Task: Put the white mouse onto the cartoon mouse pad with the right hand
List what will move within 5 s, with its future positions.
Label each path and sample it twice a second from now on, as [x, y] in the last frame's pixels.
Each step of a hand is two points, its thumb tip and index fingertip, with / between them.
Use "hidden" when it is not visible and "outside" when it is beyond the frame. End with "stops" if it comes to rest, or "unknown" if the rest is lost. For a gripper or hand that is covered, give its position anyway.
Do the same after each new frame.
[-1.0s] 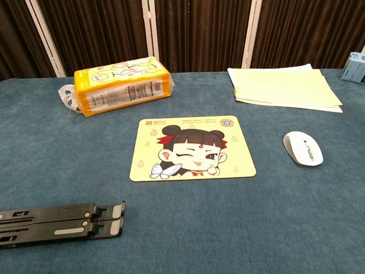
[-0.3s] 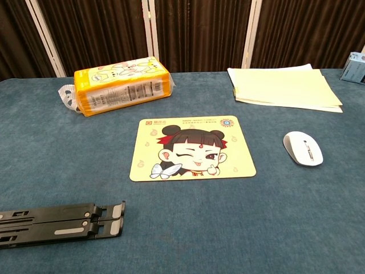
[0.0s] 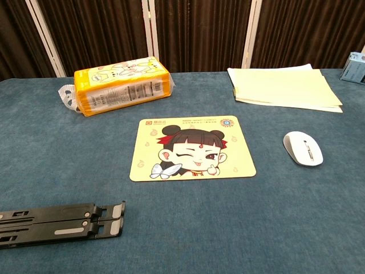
white computer mouse: [303, 148] [303, 148] [303, 148] [303, 148] [305, 146] [307, 144] [320, 137] [325, 134] [324, 131] stops
right robot hand: outside outside [342, 172]/[338, 113] [323, 163]/[330, 106] [294, 163]/[306, 112] [287, 154]/[302, 106] [314, 148]/[332, 101] [331, 142]/[344, 102] [327, 129]/[331, 102] [317, 135]/[317, 109] [315, 131]/[317, 104]

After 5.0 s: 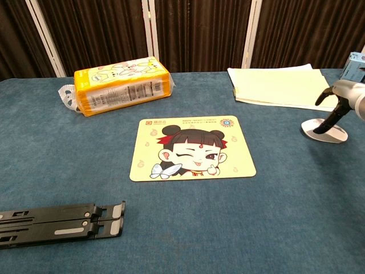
white computer mouse: [324, 131] [323, 130] [313, 125] [274, 109] [229, 114] [200, 124] [186, 141] [175, 151] [185, 147] stops
right robot hand: [315, 131]/[317, 104] [319, 140]/[322, 115] [310, 135]/[314, 113] [274, 120]/[273, 97] [233, 125]/[222, 102] [209, 134]/[189, 115] [197, 149]/[172, 132] [188, 158]/[159, 143] [197, 154]/[169, 141] [199, 150]/[158, 123] [212, 130]/[168, 94]

